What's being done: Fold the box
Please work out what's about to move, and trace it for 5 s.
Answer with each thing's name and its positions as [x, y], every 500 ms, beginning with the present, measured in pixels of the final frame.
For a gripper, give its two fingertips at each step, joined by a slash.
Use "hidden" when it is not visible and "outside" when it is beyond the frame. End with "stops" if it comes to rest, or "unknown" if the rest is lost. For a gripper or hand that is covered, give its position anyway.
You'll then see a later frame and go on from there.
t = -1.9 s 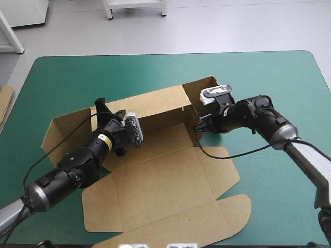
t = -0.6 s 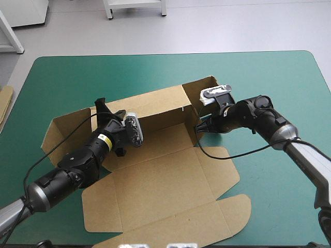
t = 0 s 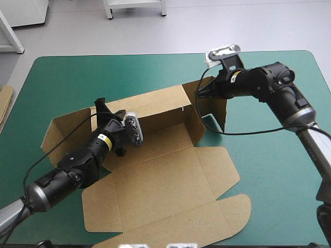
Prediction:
brown cardboard box: [154, 165] [154, 165] [154, 165] [154, 165] [154, 165] [150, 166] [149, 166] stops
right gripper: [206, 92]/[208, 95] [206, 67]/[207, 70] [204, 68]/[206, 71] [203, 70]/[204, 73] [202, 72]/[203, 75] [198, 91]/[199, 94] [196, 102]/[197, 105] [197, 105]/[198, 109] [196, 114]/[196, 118] [191, 120]/[192, 124] [182, 124]/[184, 128]

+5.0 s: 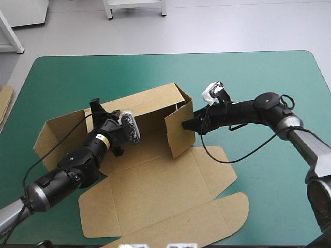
brown cardboard box: [147, 167] [146, 167] [142, 166] [141, 166] [140, 167] [140, 167] [140, 169] [141, 171] [143, 167] [159, 171] [172, 167]
left gripper: [100, 141]/[102, 145] [99, 141]/[101, 145] [96, 142]/[98, 146] [95, 142]/[98, 146] [95, 142]/[97, 146] [96, 143]/[100, 149] [106, 145]/[114, 155] [116, 144]/[127, 157] [107, 132]/[116, 139] [75, 108]/[79, 110] [58, 96]/[61, 98]
right gripper: [182, 123]/[184, 128] [174, 127]/[176, 132] [166, 124]/[168, 128] [165, 120]/[168, 124] [169, 118]/[172, 121] [171, 116]/[175, 119] [171, 117]/[174, 120] [170, 118]/[173, 120] [176, 114]/[179, 116] [196, 116]/[199, 117] [210, 112]/[213, 112]

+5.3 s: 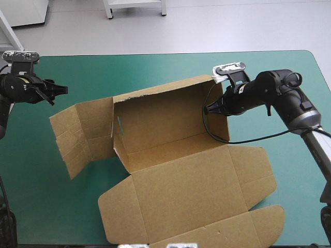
brown cardboard box: [179, 164] [187, 163] [183, 159] [183, 158] [183, 158] [184, 158] [184, 158] [189, 155] [201, 131] [193, 110] [178, 107]
left gripper: [51, 91]/[53, 93] [53, 91]/[55, 94] [53, 91]/[55, 94] [53, 92]/[55, 94] [53, 92]/[55, 94] [53, 92]/[55, 94] [54, 92]/[56, 94] [54, 93]/[56, 95] [64, 95]/[65, 97] [86, 93]/[87, 96] [110, 89]/[110, 92]
right gripper: [217, 109]/[220, 109] [222, 109]/[226, 109] [216, 106]/[220, 105] [214, 106]/[219, 105] [214, 108]/[220, 106] [213, 110]/[221, 107] [213, 114]/[219, 112] [220, 110]/[225, 109] [245, 89]/[249, 89] [258, 74]/[263, 74] [252, 71]/[256, 70]

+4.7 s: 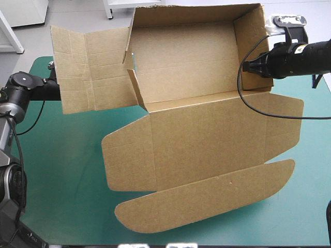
brown cardboard box: [186, 107] [175, 107] [186, 115] [192, 121] [192, 131] [193, 137] [191, 138] [184, 138] [177, 139] [178, 143] [181, 144]
left gripper: [95, 91]/[95, 95] [116, 88]/[116, 92] [127, 85]/[127, 88] [133, 81]/[133, 84] [135, 78]/[135, 81] [137, 78]/[137, 82] [141, 77]/[141, 81] [142, 79]/[141, 83] [136, 88]/[135, 91] [129, 93]/[129, 97] [126, 95]/[128, 97]
right gripper: [260, 72]/[264, 71] [248, 70]/[253, 70] [238, 77]/[243, 76] [232, 83]/[237, 81] [226, 89]/[231, 87] [223, 92]/[228, 91] [223, 93]/[227, 92] [217, 95]/[222, 94] [209, 95]/[214, 94] [209, 97]/[213, 96] [211, 98]/[215, 97]

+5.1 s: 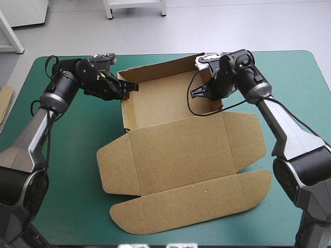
brown cardboard box: [182, 144] [179, 144] [173, 145] [172, 150] [170, 155] [171, 152] [172, 148] [171, 147] [171, 142] stops
left gripper: [125, 95]/[128, 97] [122, 94]/[127, 94] [121, 93]/[125, 93] [122, 98]/[127, 98] [123, 102]/[128, 102] [122, 101]/[131, 101] [120, 98]/[135, 98] [115, 94]/[141, 96] [112, 90]/[138, 91] [117, 78]/[138, 80] [128, 80]/[140, 90]
right gripper: [211, 98]/[216, 97] [212, 100]/[216, 99] [208, 104]/[213, 103] [206, 108]/[211, 107] [204, 112]/[209, 111] [201, 111]/[210, 109] [197, 108]/[212, 104] [195, 104]/[217, 100] [198, 100]/[220, 96] [201, 88]/[222, 84] [205, 85]/[222, 79]

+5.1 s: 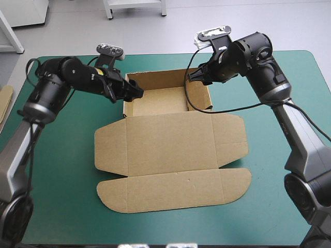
brown cardboard box: [171, 142] [171, 142] [171, 142] [171, 142] [171, 142] [171, 142] [174, 143] [200, 132] [249, 125] [284, 129] [285, 129]
left gripper: [131, 82]/[141, 94] [96, 123]/[116, 131] [81, 144]/[102, 149] [76, 144]/[97, 149] [76, 144]/[97, 148] [76, 144]/[97, 149] [76, 145]/[97, 150] [75, 145]/[96, 150] stops
right gripper: [206, 84]/[222, 79] [209, 86]/[217, 102] [206, 83]/[212, 100] [200, 91]/[218, 90] [199, 96]/[218, 93] [198, 101]/[217, 99] [204, 102]/[213, 101] [236, 98]/[240, 98] [294, 100]/[298, 101] [330, 104]/[330, 105] outside

